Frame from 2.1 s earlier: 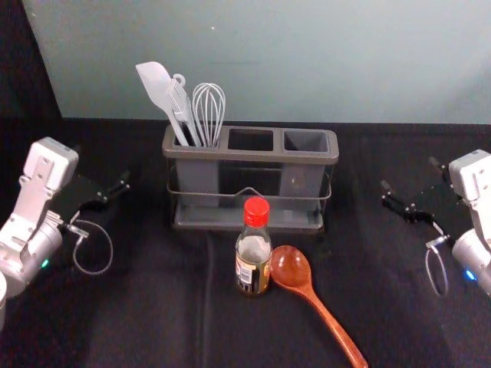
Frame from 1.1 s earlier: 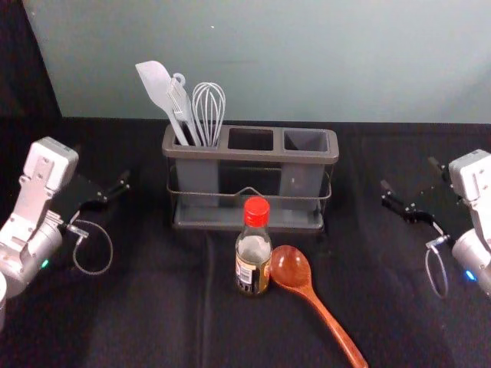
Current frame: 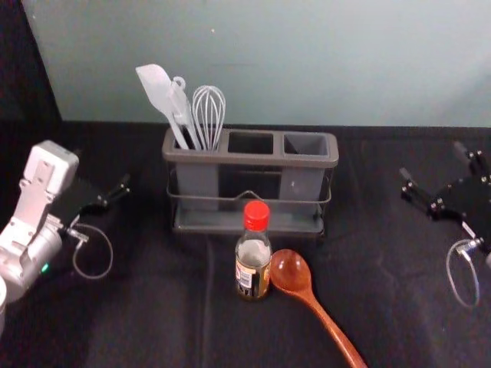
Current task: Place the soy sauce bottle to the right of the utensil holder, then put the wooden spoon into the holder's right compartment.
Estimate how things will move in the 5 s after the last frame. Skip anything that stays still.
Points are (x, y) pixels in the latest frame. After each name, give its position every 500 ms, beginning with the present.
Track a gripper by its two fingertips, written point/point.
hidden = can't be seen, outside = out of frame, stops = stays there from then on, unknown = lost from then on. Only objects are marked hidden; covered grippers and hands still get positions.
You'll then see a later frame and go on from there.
soy sauce bottle with red cap: (254, 249) (254, 249) (254, 249) (254, 249) (254, 249) (254, 249) (254, 249) (254, 249) (254, 249) (255, 246) (286, 238)
robot's right gripper: (403, 173)/(453, 147) (400, 195)/(448, 165) (347, 239)/(380, 198) (293, 263)/(316, 216) (266, 259)/(287, 212) (244, 243)/(266, 198) (233, 237)/(255, 194) (234, 235)/(254, 195) (239, 224)/(249, 204) (240, 223)/(249, 205) (273, 202)/(284, 185)

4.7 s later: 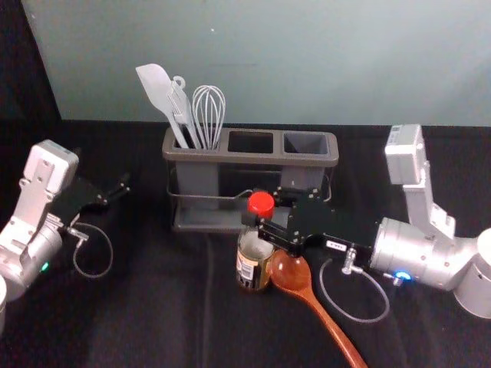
soy sauce bottle with red cap: (256, 244) (305, 234) (357, 226) (396, 215) (387, 196) (377, 185) (366, 182) stops
robot's right gripper: (245, 215)/(254, 197) (300, 203)/(312, 186) (373, 209)/(387, 194) (398, 178)/(413, 167) (386, 157)/(400, 146) (371, 154)/(385, 143) (360, 151)/(374, 140) (356, 148)/(370, 137) (358, 149)/(372, 138) stops

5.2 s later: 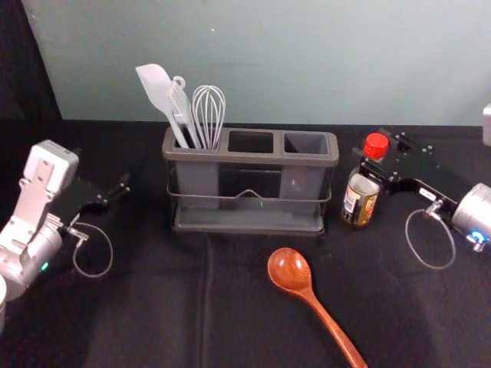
robot's right gripper: (354, 154)/(377, 136) (349, 159)/(384, 132) (361, 135)/(401, 105) (340, 142)/(379, 102) (292, 199)/(328, 156) (273, 248)/(311, 215) (273, 274)/(311, 244) (269, 278)/(307, 250) (266, 279)/(304, 253) stops

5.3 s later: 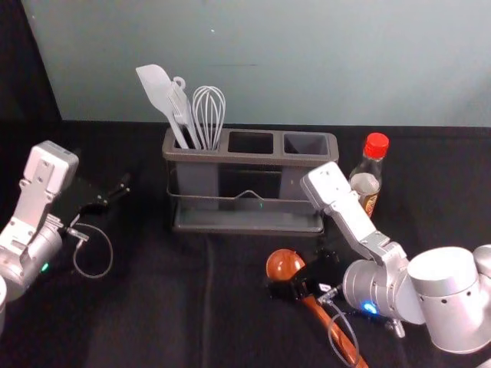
wooden spoon: (311, 302) (311, 302) (311, 302) (311, 296) (309, 272) (307, 211) (307, 153) (308, 96) (301, 69) (291, 64) (297, 79)
robot's right gripper: (267, 284)/(304, 257) (265, 286)/(301, 258) (265, 286)/(301, 258) (268, 283)/(299, 260) (262, 250)/(294, 224) (265, 182)/(301, 149) (280, 91)/(322, 56) (275, 43)/(319, 16) (255, 34)/(297, 8) (251, 36)/(292, 10) (258, 49)/(298, 24)

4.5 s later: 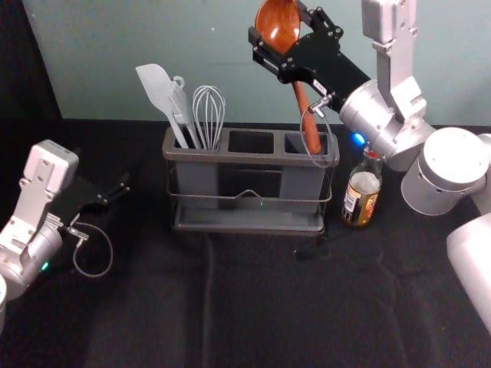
wooden spoon: (291, 64) (297, 79) (304, 96) (308, 116) (309, 134) (309, 142) (307, 148) (302, 148) (298, 146) (294, 144) (294, 144)
robot's right gripper: (251, 36)/(292, 10) (258, 49)/(298, 24) (273, 63)/(313, 38) (284, 85)/(323, 61) (288, 102)/(326, 78) (288, 113)/(326, 90) (286, 119)/(323, 97) (283, 120)/(327, 94) (287, 112)/(333, 83) (313, 109)/(366, 80) (364, 138)/(426, 114)

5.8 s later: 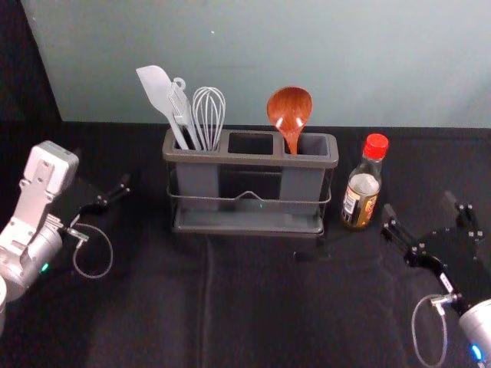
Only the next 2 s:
robot's right gripper: (385, 212)/(441, 198) (379, 229)/(432, 217) stops

